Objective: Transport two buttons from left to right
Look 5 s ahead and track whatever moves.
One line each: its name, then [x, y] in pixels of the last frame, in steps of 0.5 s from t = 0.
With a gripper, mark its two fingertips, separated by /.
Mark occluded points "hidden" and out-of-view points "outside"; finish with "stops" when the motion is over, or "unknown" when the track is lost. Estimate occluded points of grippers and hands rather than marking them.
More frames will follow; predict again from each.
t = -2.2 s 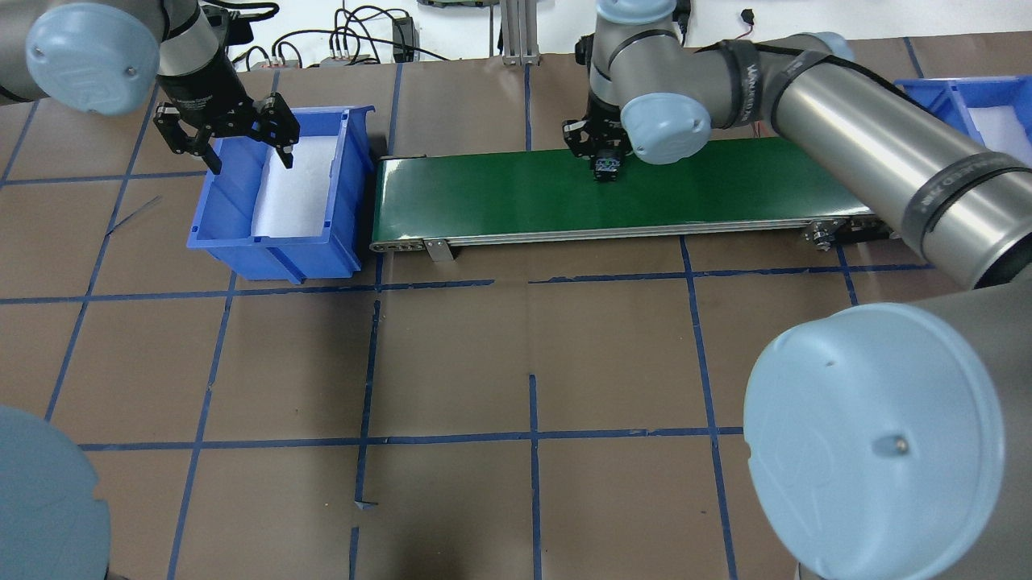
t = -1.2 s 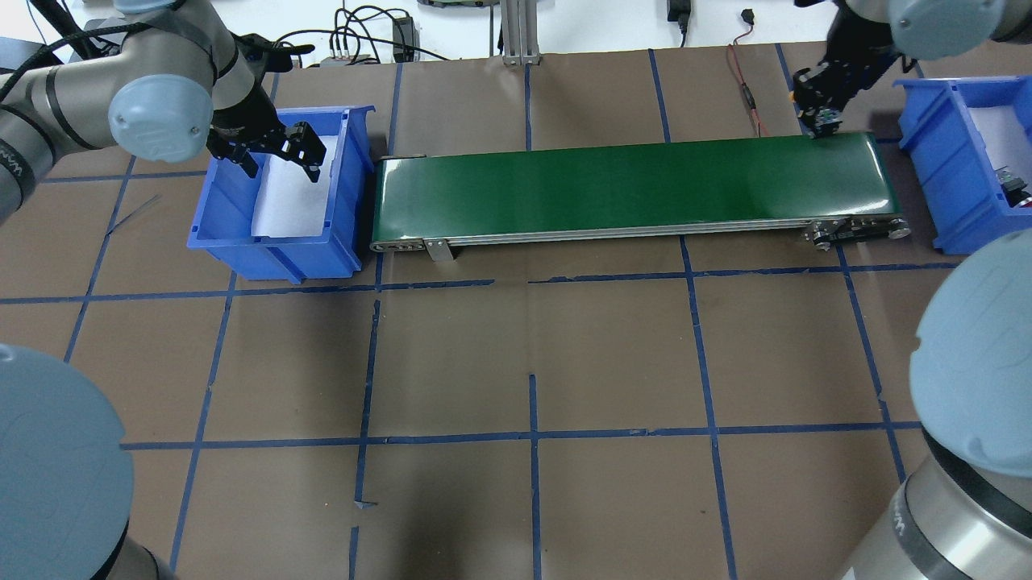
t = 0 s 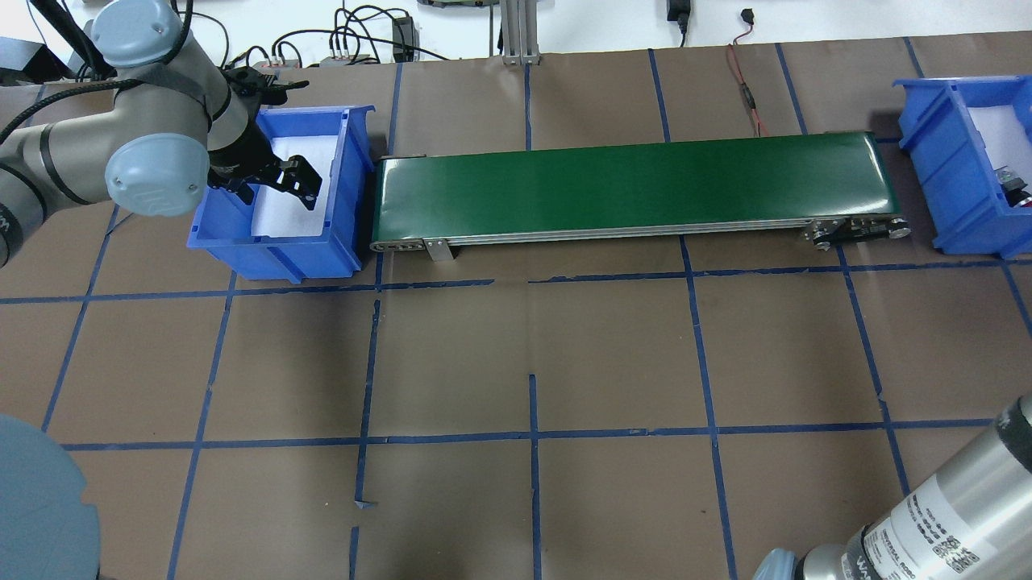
robot's left gripper: [255, 201]/[312, 206] [257, 218]/[313, 223] [260, 231]/[315, 235] [259, 235]/[315, 239] [258, 240]/[314, 243] [244, 235]/[301, 236] [231, 238]/[287, 239] [231, 243]/[287, 244] stops
robot's right gripper: outside [1020, 124]/outside [999, 119]/[1021, 109] [990, 123]/[1011, 114] [988, 126]/[1009, 116] [986, 127]/[1010, 116] [991, 120]/[1016, 108] [988, 78]/[1015, 64] [882, 42]/[913, 24] [747, 52]/[790, 34] [697, 80]/[751, 69]

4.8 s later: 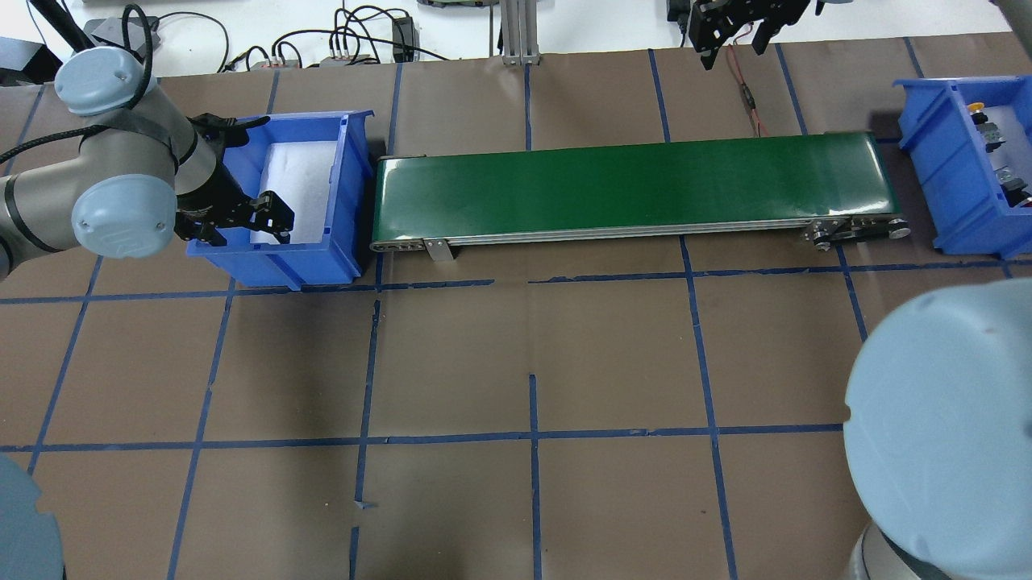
robot's left gripper: [229, 248]/[287, 243] [229, 251]/[287, 244] [229, 252]/[287, 244] [231, 246]/[289, 240] [237, 253]/[295, 247] [244, 256]/[301, 251] [247, 263]/[304, 258] [248, 266]/[306, 262] [249, 269]/[306, 265] [229, 235]/[289, 230] [193, 183]/[263, 179]
robot's right gripper: [707, 65]/[754, 51] [698, 120]/[756, 111] [699, 179]/[764, 174] [709, 195]/[778, 189] [712, 199]/[782, 193] [713, 205]/[784, 198] stops

